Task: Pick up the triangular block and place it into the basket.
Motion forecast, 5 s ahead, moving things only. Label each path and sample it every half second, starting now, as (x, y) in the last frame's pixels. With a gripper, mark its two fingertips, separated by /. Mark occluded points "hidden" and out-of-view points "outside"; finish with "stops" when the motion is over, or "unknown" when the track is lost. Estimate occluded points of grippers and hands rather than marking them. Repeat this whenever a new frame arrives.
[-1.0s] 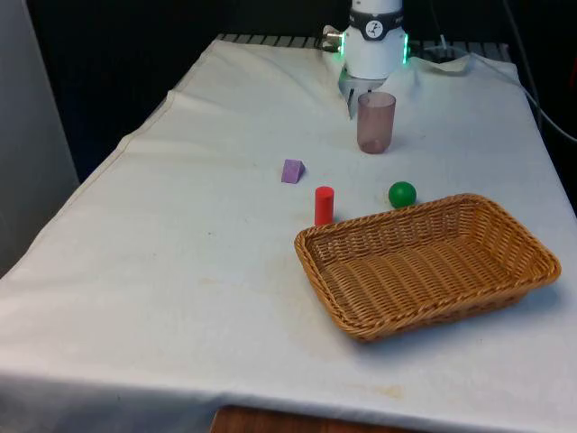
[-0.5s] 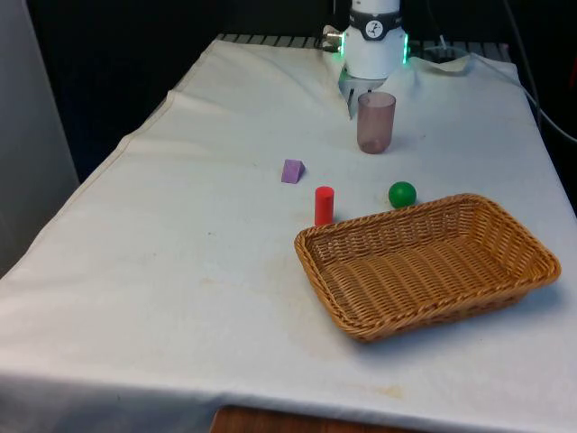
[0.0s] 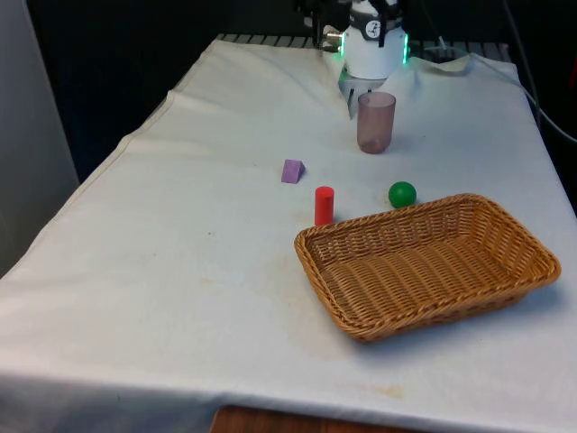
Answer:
purple triangular block: (293, 171) (293, 171) (293, 171) (293, 171) (293, 171) (293, 171) (293, 171) (293, 171) (292, 171) (289, 168) (294, 157)
black two-finger gripper: (316, 43)/(381, 46) (294, 67)/(356, 70) (280, 86)/(338, 89) (272, 109)/(326, 114) (264, 132)/(316, 141) (262, 142)/(313, 151) (262, 148)/(313, 158) (262, 154)/(313, 164) (266, 159)/(310, 169) (278, 167)/(298, 170) (283, 156)/(304, 159)

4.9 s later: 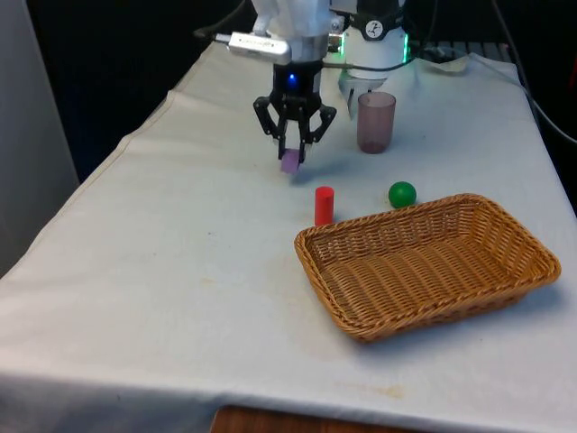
purple triangular block: (291, 161) (303, 145) (314, 129) (325, 127) (332, 148) (341, 173) (366, 209) (385, 249) (395, 269) (398, 274) (398, 274)
black two-finger gripper: (280, 159)/(301, 162) (291, 144)/(313, 147) (302, 128)/(325, 131) (313, 125)/(337, 129) (318, 147)/(345, 150) (327, 171)/(355, 175) (351, 206)/(379, 212) (371, 246)/(399, 252) (373, 259)/(426, 268) (370, 259)/(444, 272) (370, 254)/(445, 266)

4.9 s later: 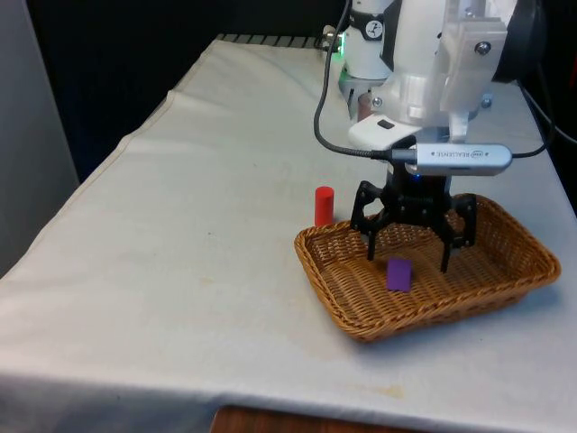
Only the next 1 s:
black two-finger gripper: (370, 259)/(444, 272) (373, 234)/(451, 244) (376, 193)/(455, 201)

